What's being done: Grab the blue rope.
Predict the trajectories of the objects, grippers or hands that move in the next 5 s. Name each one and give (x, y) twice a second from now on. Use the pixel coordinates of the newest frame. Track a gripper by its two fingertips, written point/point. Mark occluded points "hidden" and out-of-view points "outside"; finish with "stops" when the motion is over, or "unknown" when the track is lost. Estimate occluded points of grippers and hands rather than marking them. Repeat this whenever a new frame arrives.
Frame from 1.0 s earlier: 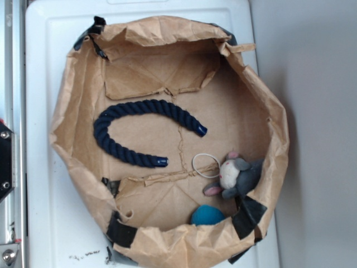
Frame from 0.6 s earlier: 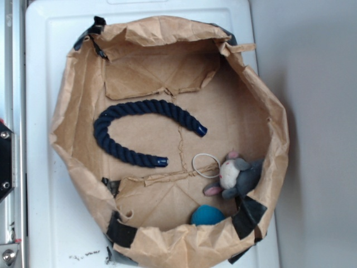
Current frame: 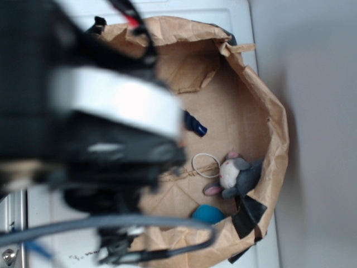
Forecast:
black robot gripper: (114, 167)/(126, 126) (169, 126)/(180, 88) (172, 116)/(181, 79) (173, 117)/(182, 80) (188, 113)/(195, 78) (173, 127)/(185, 95) (172, 133)/(185, 103) (176, 138)/(188, 109) (178, 138)/(189, 116) (178, 129)/(186, 116) (178, 131)/(186, 118)

